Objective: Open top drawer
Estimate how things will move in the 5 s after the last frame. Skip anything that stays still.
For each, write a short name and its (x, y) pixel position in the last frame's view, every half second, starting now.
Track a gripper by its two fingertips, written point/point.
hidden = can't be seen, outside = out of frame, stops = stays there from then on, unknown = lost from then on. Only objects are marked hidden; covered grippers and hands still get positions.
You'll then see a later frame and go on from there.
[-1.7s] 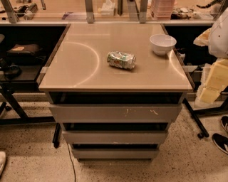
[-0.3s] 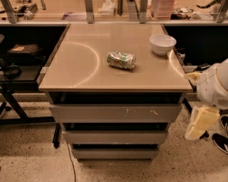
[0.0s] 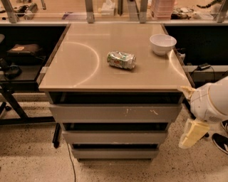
gray drawer: (115, 108) (115, 108) (115, 108) (115, 108) (115, 108) (115, 108) (115, 108) (115, 108) (115, 108) (115, 111) (115, 113)
white gripper with yellow fingers: (178, 88)/(181, 147) (175, 92)/(178, 148) (167, 96)/(168, 148) (157, 99)/(157, 147) (149, 98)/(150, 144) (146, 95)/(147, 139) (146, 95)/(146, 136) (145, 96)/(145, 133) (144, 98)/(142, 123) (145, 103)/(143, 123) (145, 108)/(144, 123)

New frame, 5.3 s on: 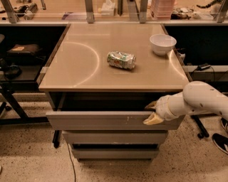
gray drawer: (115, 113) (115, 113) (115, 116) (114, 119) (114, 121) (114, 121) (114, 121) (114, 123) (114, 125) stops
white gripper with yellow fingers: (145, 108)/(144, 123) (146, 107)/(145, 123) (154, 112)/(154, 148) (154, 121)/(155, 143) (154, 125)/(155, 138) (154, 124)/(156, 144) (154, 116)/(157, 156) (155, 127)/(156, 148) (156, 134)/(156, 149) stops

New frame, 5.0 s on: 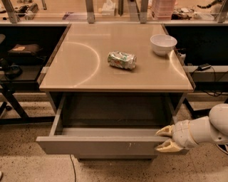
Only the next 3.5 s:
gray drawer: (114, 125) (114, 128) (113, 131) (113, 134) (113, 137) stops
white gripper with yellow fingers: (156, 134)/(155, 149) (157, 137)/(159, 157) (159, 141)/(162, 166) (161, 146)/(165, 172) (165, 154)/(168, 172) (165, 155)/(168, 173) (166, 156)/(168, 175) (166, 156)/(169, 178)

